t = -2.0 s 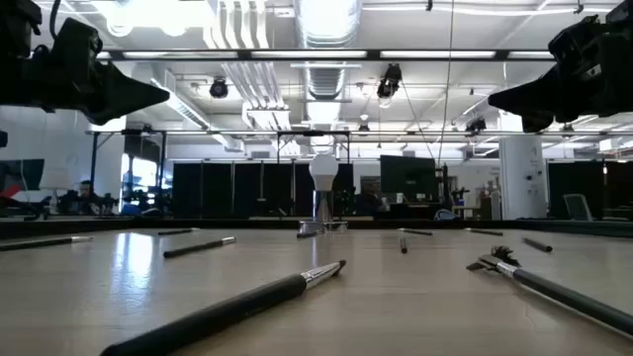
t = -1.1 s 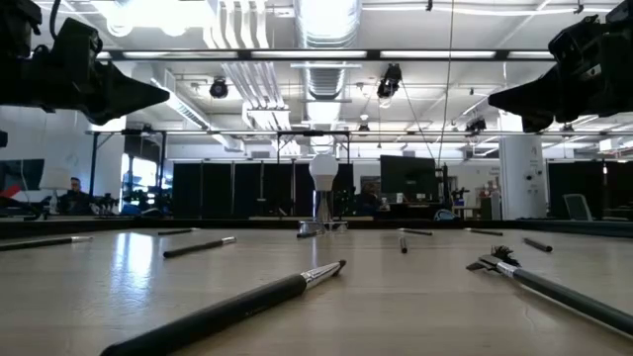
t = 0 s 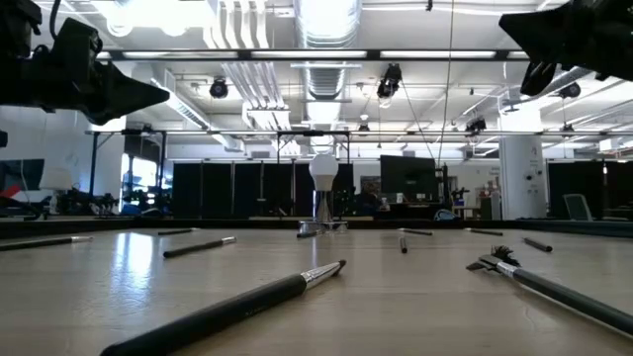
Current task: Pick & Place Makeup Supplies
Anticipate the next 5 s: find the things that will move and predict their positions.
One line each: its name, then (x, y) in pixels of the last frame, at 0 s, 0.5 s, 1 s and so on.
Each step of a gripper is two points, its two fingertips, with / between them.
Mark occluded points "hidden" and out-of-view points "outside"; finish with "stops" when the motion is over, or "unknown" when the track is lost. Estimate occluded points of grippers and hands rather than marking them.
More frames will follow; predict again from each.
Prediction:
black makeup brush: (535, 243) (535, 243) (535, 243) (535, 243) (535, 243) (527, 210) (516, 164) (505, 118) (586, 38) (623, 36) hidden
robot's right gripper: (498, 21)/(498, 21) (453, 103)/(453, 103) (492, 158)/(494, 159) (509, 215)/(530, 217) (515, 232)/(529, 233) (515, 244)/(519, 244) (507, 225)/(507, 225) (491, 137)/(491, 137) (542, 47)/(542, 47) (591, 40)/(591, 40) outside

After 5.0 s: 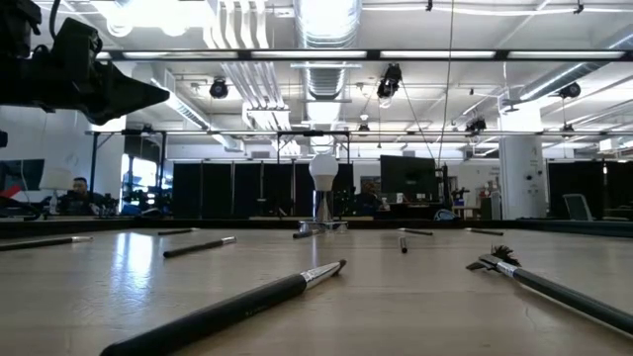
robot's left gripper: (165, 104)/(165, 104) (165, 104)/(165, 104) (165, 104)/(165, 104) (165, 104)/(165, 104) (165, 100)/(165, 100) (169, 105)/(169, 105) (180, 132)/(180, 132) (170, 187)/(170, 187) (191, 207)/(199, 206) (186, 228)/(194, 228) (190, 229)/(190, 229)
robot's right gripper: outside outside outside (481, 50)/(481, 50) (361, 88)/(361, 88) (352, 125)/(352, 125) (347, 116)/(347, 116) (350, 112)/(350, 112) (352, 109)/(352, 109) stops

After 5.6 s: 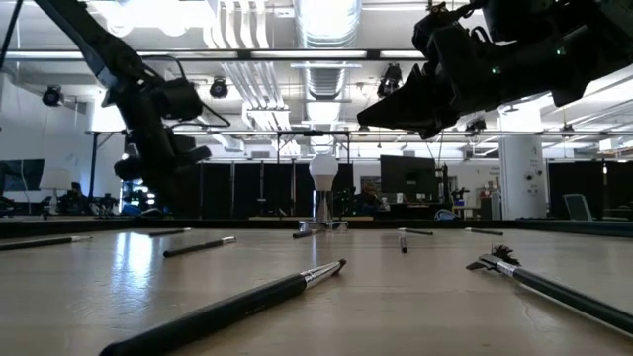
black makeup brush: (169, 232) (178, 232) (164, 231) (166, 210) (195, 159) (229, 95) (252, 62) (270, 67) (372, 39) hidden hidden
robot's left gripper: (173, 204)/(175, 204) (179, 229)/(188, 228) (180, 235)/(181, 235) (189, 194)/(189, 194) (234, 136)/(234, 136) (243, 52)/(243, 52) (260, 18)/(260, 18) (267, 22)/(267, 22) (260, 35)/(259, 27) (261, 43)/(260, 35) (261, 45)/(260, 37)
robot's right gripper: (358, 119)/(358, 119) (358, 118)/(358, 118) (359, 118)/(359, 119) (360, 119)/(360, 120) (342, 122)/(342, 122) (287, 63)/(288, 67) (254, 26)/(261, 44) (261, 39)/(262, 41) (347, 14)/(348, 15) outside outside

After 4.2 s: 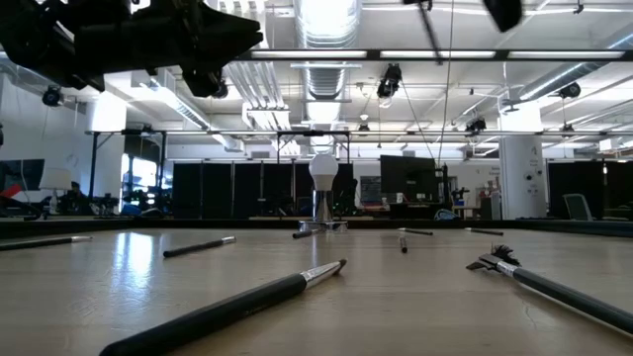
robot's left gripper: (260, 37)/(259, 29) (261, 43)/(260, 35) (261, 46)/(260, 38) (261, 57)/(261, 50) (261, 60)/(261, 52) (261, 68)/(261, 61) (262, 113)/(264, 108) (255, 151)/(255, 151) (140, 162)/(141, 161) outside outside
robot's right gripper: outside/(402, 0) outside outside outside outside outside (560, 18)/(560, 18) (436, 87)/(436, 87) (420, 115)/(420, 115) (428, 119)/(428, 119) (435, 126)/(435, 126)

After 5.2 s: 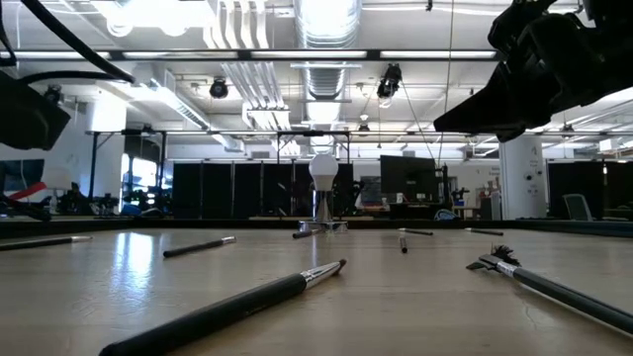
black makeup brush: hidden hidden hidden (271, 140) (279, 134) (300, 130) (313, 128) (313, 126) (317, 119) (325, 108) (343, 103)
robot's left gripper: outside outside (134, 129)/(134, 129) (277, 77)/(277, 77) (287, 76)/(287, 76) (301, 79)/(301, 79) (311, 76)/(311, 76) (312, 74)/(312, 74) (314, 68)/(314, 68) (316, 58)/(316, 58) (318, 60)/(317, 54)
robot's right gripper: (434, 126)/(434, 126) (434, 124)/(434, 124) (434, 125)/(434, 125) (430, 114)/(430, 114) (425, 98)/(425, 98) (400, 84)/(400, 84) (377, 66)/(378, 71) (358, 50)/(361, 70) (330, 55)/(334, 77) (308, 62)/(312, 73) (314, 68)/(315, 69)

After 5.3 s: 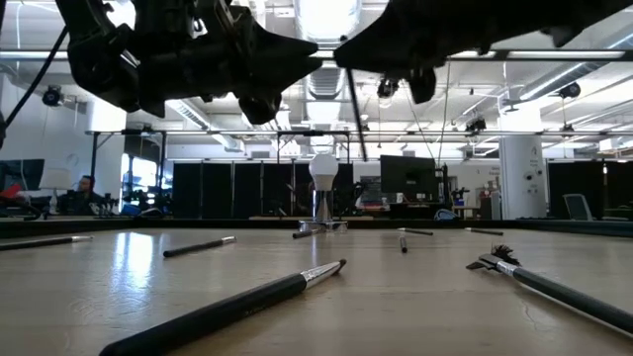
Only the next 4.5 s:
black makeup brush: (354, 101) (459, 64) (565, 28) hidden hidden hidden hidden hidden hidden hidden
robot's left gripper: (317, 64)/(315, 53) (310, 71)/(309, 62) (310, 73)/(309, 64) (310, 73)/(309, 64) (310, 73)/(309, 64) (310, 80)/(308, 71) (310, 83)/(308, 74) (309, 96)/(310, 88) (265, 107)/(265, 107) (241, 120)/(241, 120)
robot's right gripper: (337, 59)/(338, 59) (404, 34)/(404, 35) outside outside outside outside outside (579, 37)/(579, 37) (436, 100)/(436, 100) (412, 158)/(412, 158)

